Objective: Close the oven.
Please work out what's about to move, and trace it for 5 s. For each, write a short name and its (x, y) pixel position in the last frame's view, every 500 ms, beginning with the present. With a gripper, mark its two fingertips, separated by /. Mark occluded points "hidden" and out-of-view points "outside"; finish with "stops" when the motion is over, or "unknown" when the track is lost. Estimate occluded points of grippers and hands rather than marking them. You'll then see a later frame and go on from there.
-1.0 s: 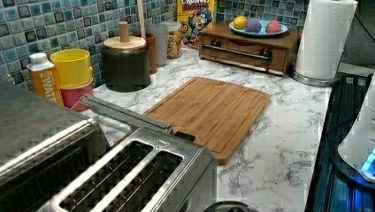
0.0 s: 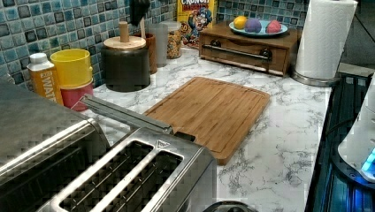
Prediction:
glass oven door with metal handle: (111, 129) (111, 129) (111, 129) (111, 129) (111, 129) (111, 129) (111, 129) (111, 129) (110, 127) (107, 124) (102, 120)
black robot gripper: (134, 24)/(137, 26) (138, 62)/(141, 64) (144, 100)/(148, 101) (143, 113)/(146, 114) (134, 113)/(137, 115) (133, 119)/(137, 120) (131, 123)/(135, 125) (130, 123)/(134, 124) (127, 118)/(131, 119) (123, 108)/(127, 109) (115, 99)/(120, 100)

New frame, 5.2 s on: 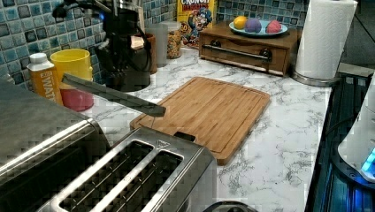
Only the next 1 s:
glass oven door with metal handle: (100, 118) (84, 115) (68, 112)
black robot gripper: (112, 95)/(117, 97) (81, 92)/(87, 93) (50, 89)/(57, 90)

